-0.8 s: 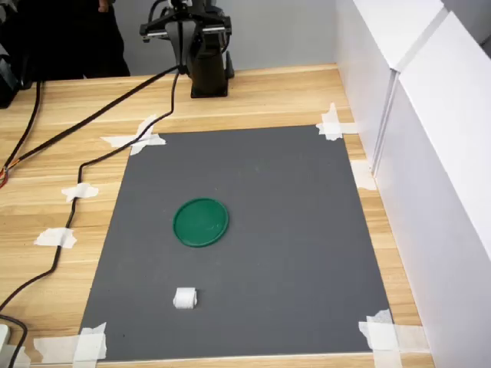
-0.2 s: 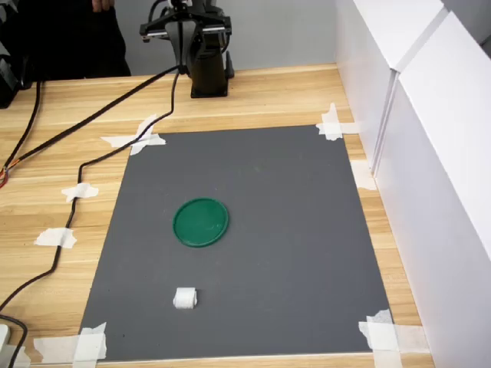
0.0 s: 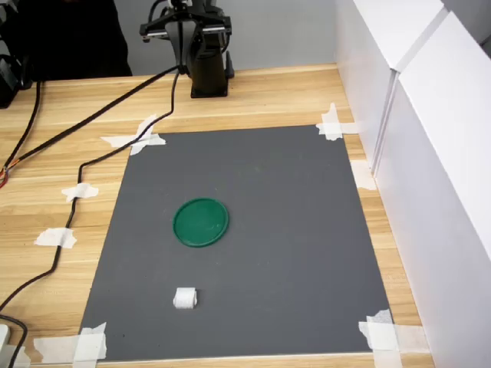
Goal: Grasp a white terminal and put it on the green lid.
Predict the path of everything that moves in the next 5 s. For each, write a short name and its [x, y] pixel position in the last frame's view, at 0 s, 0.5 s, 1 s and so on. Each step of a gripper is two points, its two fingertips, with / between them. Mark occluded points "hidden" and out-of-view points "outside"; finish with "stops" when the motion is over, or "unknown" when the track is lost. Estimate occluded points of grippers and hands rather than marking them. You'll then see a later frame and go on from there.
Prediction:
gripper: [186, 75]/[186, 75] [186, 75]/[186, 75] [185, 68]/[185, 68] [161, 55]/[161, 55] [170, 99]/[163, 99] [194, 184]/[135, 199] [191, 249]/[131, 265] [191, 277]/[134, 291] [187, 290]/[130, 300] [189, 293]/[133, 303] [187, 285]/[131, 295]

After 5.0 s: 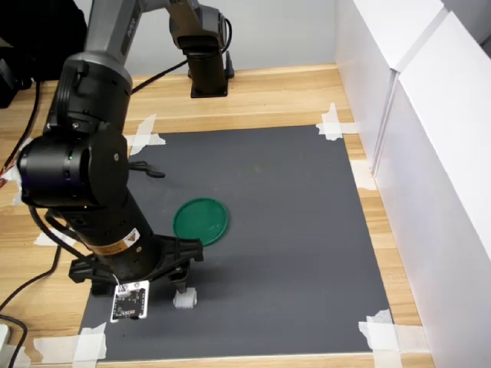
white terminal: [185, 298] [185, 298] [185, 298] [185, 298] [185, 296] [190, 242] [195, 207] [199, 209] [203, 216] stops
gripper: [187, 285]/[131, 295] [211, 280]/[155, 292] [212, 285]/[157, 296] [213, 290]/[161, 301] [201, 293]/[176, 299] [201, 247]/[174, 254] [210, 198]/[189, 203] [211, 205]/[189, 212] [214, 199]/[169, 210] [179, 95]/[171, 95] [186, 78]/[186, 78]

